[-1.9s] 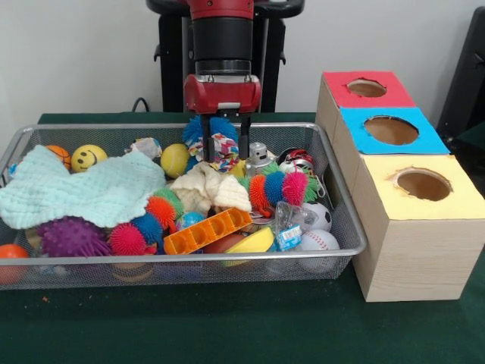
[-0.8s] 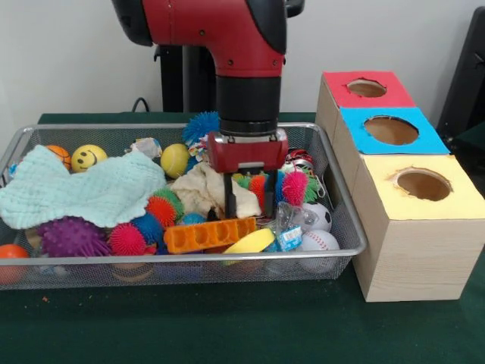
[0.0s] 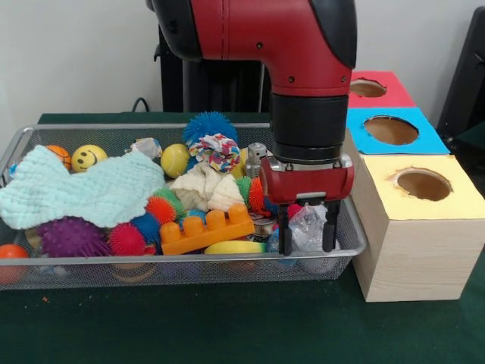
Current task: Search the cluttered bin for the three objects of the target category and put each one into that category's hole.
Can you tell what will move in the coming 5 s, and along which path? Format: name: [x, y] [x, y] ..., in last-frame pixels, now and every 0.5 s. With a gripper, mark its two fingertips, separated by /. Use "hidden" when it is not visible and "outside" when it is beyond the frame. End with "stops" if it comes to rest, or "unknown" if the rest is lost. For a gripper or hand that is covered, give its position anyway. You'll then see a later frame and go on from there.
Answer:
crushed clear bottle with blue label: [302, 234] [293, 230] [287, 227] [283, 227] [281, 218] [287, 177] [291, 144] [318, 136] [375, 127] [403, 116] [416, 105]
robot gripper: [285, 255]/[329, 251] [273, 241]/[314, 239] [263, 237]/[302, 235] [266, 241]/[287, 239] [272, 232]/[284, 231] [283, 182]/[295, 181] [290, 148]/[303, 148] [316, 139]/[328, 139] [373, 131]/[386, 130] [401, 120]/[415, 118] [415, 107]/[429, 105]

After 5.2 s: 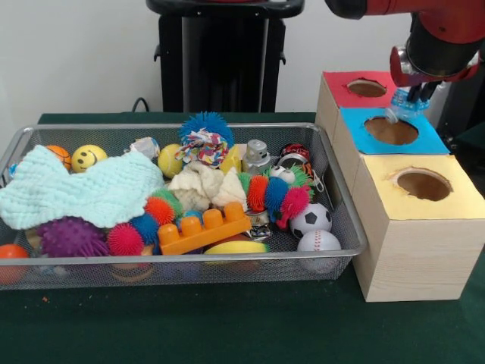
crushed clear bottle with blue label: [411, 102] [408, 115] [405, 123] [404, 125] hidden hidden hidden hidden hidden hidden hidden
robot gripper: [411, 102]/[424, 101] [408, 118]/[421, 118] [403, 127]/[416, 127] [385, 130]/[420, 129] [373, 128]/[411, 128] [338, 112]/[376, 113] [258, 115]/[297, 118] [161, 142]/[201, 149] [126, 164]/[166, 171] [122, 194]/[161, 195] [111, 206]/[152, 202]

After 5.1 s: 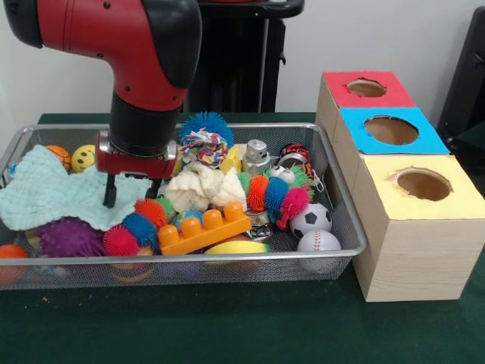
light blue cloth: [78, 192] [78, 192] [82, 190] [145, 187] [194, 191] [248, 166] [220, 188] stops
orange toy brick: [205, 230] [205, 230] [205, 230] [217, 231] [264, 227] [272, 229] [264, 230] [259, 231] stops
multicolored spiky caterpillar toy: [140, 225] [141, 225] [147, 224] [174, 218] [230, 217] [252, 207] [238, 215] [233, 215] stops
robot gripper: [108, 207]/[149, 202] [129, 204]/[143, 202] [158, 191]/[171, 193] [227, 190]/[239, 191] [285, 169]/[298, 168] [332, 132]/[345, 130] [325, 126]/[367, 121] [284, 131]/[327, 128] [223, 139]/[264, 140] [158, 165]/[199, 168] [99, 172]/[141, 178]

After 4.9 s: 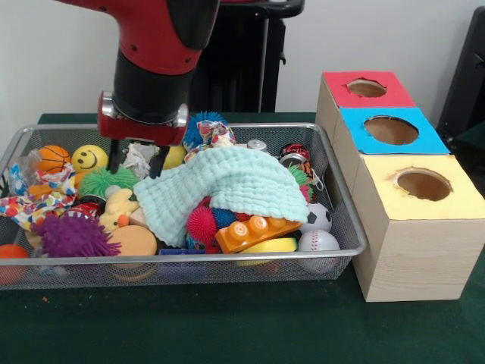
crushed clear bottle with blue and white label: [23, 173] [23, 173] [23, 173] [23, 173] [25, 174] [25, 176] [25, 176] [24, 180] [21, 184] [25, 185] [48, 174]
robot gripper: [112, 173]/[154, 177] [45, 171]/[90, 178] [0, 164]/[32, 171] [0, 165]/[34, 171] [10, 168]/[47, 173] [9, 170]/[49, 174] [7, 172]/[46, 174] [9, 176]/[39, 178] [8, 180]/[25, 183] [11, 181]/[28, 184] [31, 167]/[48, 170]

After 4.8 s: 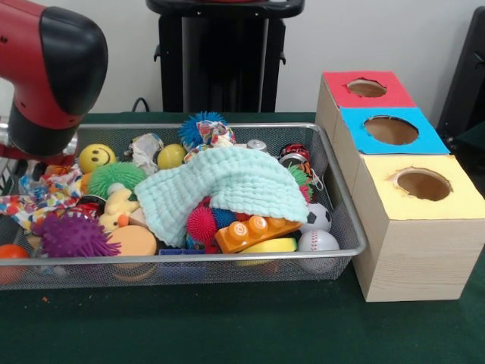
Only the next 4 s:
crushed clear bottle with blue and white label: [34, 183] [68, 161] [118, 136] [194, 115] [286, 108] [371, 99] [417, 93] [424, 114] [417, 121]
robot gripper: [19, 177]/[36, 180] [49, 153]/[67, 156] [97, 127]/[115, 130] [172, 107]/[191, 110] [266, 102]/[285, 102] [352, 93]/[371, 92] [398, 86]/[417, 86] [403, 108]/[422, 108] [393, 113]/[405, 114]

